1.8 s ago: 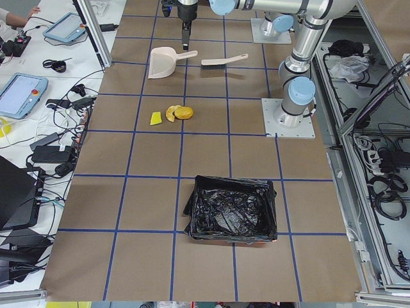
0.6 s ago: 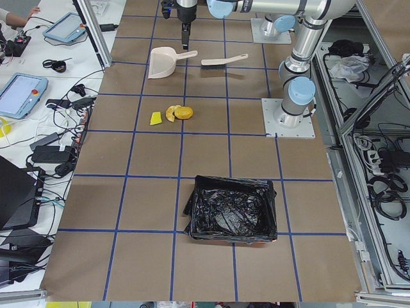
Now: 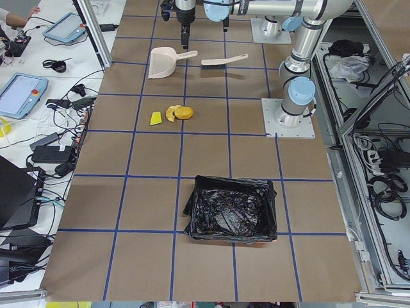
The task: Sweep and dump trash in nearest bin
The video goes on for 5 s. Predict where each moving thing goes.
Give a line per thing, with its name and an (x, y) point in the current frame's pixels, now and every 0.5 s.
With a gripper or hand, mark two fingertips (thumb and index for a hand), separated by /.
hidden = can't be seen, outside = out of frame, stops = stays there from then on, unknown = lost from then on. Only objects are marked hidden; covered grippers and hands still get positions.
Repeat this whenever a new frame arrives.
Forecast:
beige brush with black bristles: (220, 62) (220, 62) (220, 62) (220, 62) (220, 62) (221, 61) (221, 59) (222, 58) (222, 55) stops
robot's left gripper: (183, 53)/(185, 39) (180, 49)/(182, 36) (179, 47)/(181, 34) (178, 52)/(180, 40) (185, 52)/(186, 41) (192, 57)/(194, 46) (191, 58)/(192, 47) (191, 60)/(192, 50) (191, 60)/(192, 53) (192, 56)/(192, 55) (192, 56)/(192, 54)
robot's right gripper: (231, 43)/(228, 33) (236, 60)/(233, 50) (239, 65)/(236, 55) (239, 65)/(237, 56) (241, 62)/(238, 55) (241, 61)/(239, 56) (241, 60)/(239, 57) (242, 56)/(242, 53) stops

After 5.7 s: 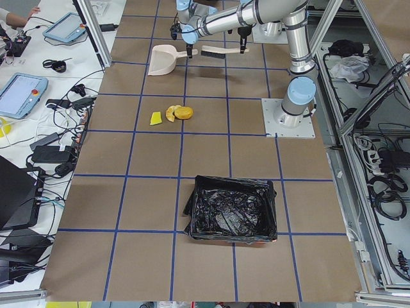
beige dustpan: (165, 59) (165, 57) (164, 55) (158, 63) (148, 79) (138, 95) (155, 118) (162, 130) (163, 135) (164, 140) (164, 141)
beige brush with black bristles: (220, 51) (220, 51) (220, 51) (218, 51) (216, 50) (213, 49) (197, 60) (193, 71) (196, 80) (199, 90) (198, 93)
robot's left gripper: (191, 58)/(191, 47) (191, 57)/(192, 50) (191, 54)/(191, 50) (182, 55)/(182, 50) (165, 71)/(166, 66) (169, 103)/(172, 98) (171, 142)/(178, 139) (168, 159)/(175, 158) (164, 165)/(171, 165) stops
robot's right gripper: (241, 54)/(241, 51) (241, 53)/(241, 50) (240, 53)/(241, 50) (240, 53)/(241, 50) (237, 55)/(237, 52) (226, 60)/(227, 57) (213, 68)/(214, 65) (213, 75)/(214, 72) (218, 88)/(220, 85) (218, 97)/(220, 94) (214, 102)/(217, 99)

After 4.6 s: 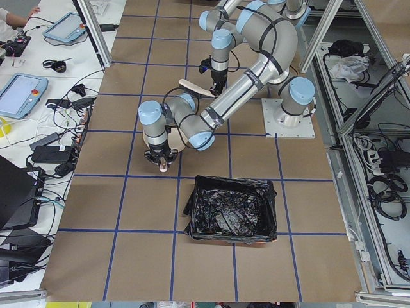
beige brush with black bristles: (199, 91) (198, 94) (199, 97) (200, 101) (201, 103) (203, 105) (204, 107) (202, 109) (196, 111) (190, 113) (186, 115)
curved pale croissant piece: hidden hidden hidden hidden hidden hidden hidden hidden (166, 118) (162, 121) (161, 125)
robot's right gripper: (217, 98)/(219, 96) (214, 102)/(217, 100) (212, 107)/(216, 104) (213, 110)/(216, 108) (216, 113)/(219, 111) (219, 114)/(222, 111) (220, 114)/(223, 112) (217, 117)/(220, 114) (207, 118)/(210, 116) (203, 119)/(206, 117) (203, 121)/(204, 119)

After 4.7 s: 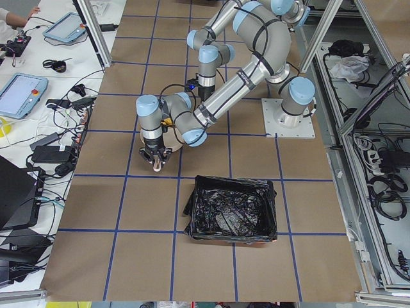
beige dustpan: (161, 141) (161, 141) (161, 141) (161, 141) (161, 141) (163, 137) (168, 132) (177, 138) (188, 148) (227, 189) (234, 204)
beige brush with black bristles: (187, 114) (185, 116) (182, 118) (180, 117) (179, 107) (186, 87) (199, 63) (207, 59) (211, 59) (215, 61) (216, 61)
curved pale croissant piece: (161, 122) (161, 127) (160, 132) (160, 136) (160, 136) (162, 132) (165, 126) hidden hidden hidden hidden
orange-yellow bread roll: (171, 122) (170, 127) (170, 131) (169, 135) (169, 135) (171, 131) (176, 126) (186, 133) (196, 141) (236, 181) hidden
robot's left gripper: (156, 167)/(163, 167) (156, 167)/(163, 167) (156, 167)/(163, 167) (156, 167)/(163, 167) (156, 166)/(163, 167) (158, 162)/(165, 162) (162, 157)/(169, 157) (172, 168)/(180, 168) (198, 199)/(207, 199) (230, 233)/(240, 232) (243, 258)/(253, 257)
robot's right gripper: (203, 120)/(205, 118) (203, 122)/(204, 119) (201, 120)/(200, 117) (201, 115)/(199, 112) (197, 103)/(196, 100) (203, 82)/(203, 79) (222, 61)/(222, 58) (229, 57)/(229, 54) (234, 57)/(233, 54) stops

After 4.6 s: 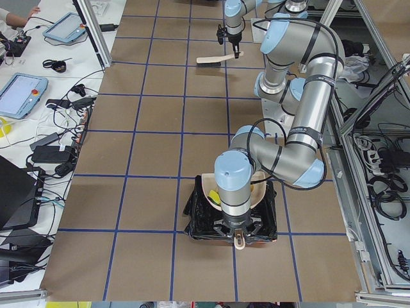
beige dustpan: (234, 196) (234, 205) (233, 214) (233, 220) (234, 214) (235, 209) (235, 209) (234, 209) (233, 210) (215, 192) (196, 173)
yellow sponge piece: (216, 198) (215, 203) (213, 208) (212, 211) (213, 206) (213, 202) hidden hidden hidden hidden (215, 225)
orange-yellow bread roll: (243, 188) hidden hidden hidden hidden (230, 193) stops
human hand: (37, 13)/(40, 10) (37, 13)/(40, 10) (37, 13)/(40, 10) (37, 13)/(40, 10) (37, 13)/(40, 10) (37, 13)/(40, 10) (36, 13)/(40, 10) (36, 13)/(40, 10) (36, 13)/(40, 10) (30, 18)/(34, 15) (24, 22)/(29, 19)
robot's left gripper: (233, 238)/(244, 237) (243, 259)/(254, 258) (241, 260)/(252, 259) (229, 252)/(240, 251) (229, 245)/(240, 244) (224, 231)/(236, 230) (229, 228)/(241, 226) (236, 218)/(248, 216) (246, 213)/(258, 209) (240, 203)/(252, 200) (191, 165)/(204, 165)
robot's right gripper: (236, 58)/(235, 55) (236, 59)/(236, 56) (236, 62)/(235, 52) (227, 55)/(226, 44) (218, 38)/(217, 28) (216, 28)/(215, 18) (206, 2)/outside outside stops

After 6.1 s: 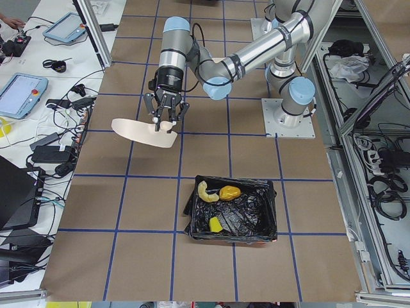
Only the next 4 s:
beige dustpan: (146, 133) (142, 113) (137, 93) (133, 72) (144, 64) (156, 57) (165, 51) (162, 53) (158, 55)
robot's left gripper: (158, 134)/(168, 136) (148, 116)/(156, 117) (149, 105)/(155, 104) (164, 85)/(168, 83) (185, 66)/(186, 62) (196, 52)/(197, 47) (194, 50)/(195, 45) (188, 54)/(189, 49) (186, 58)/(187, 54)

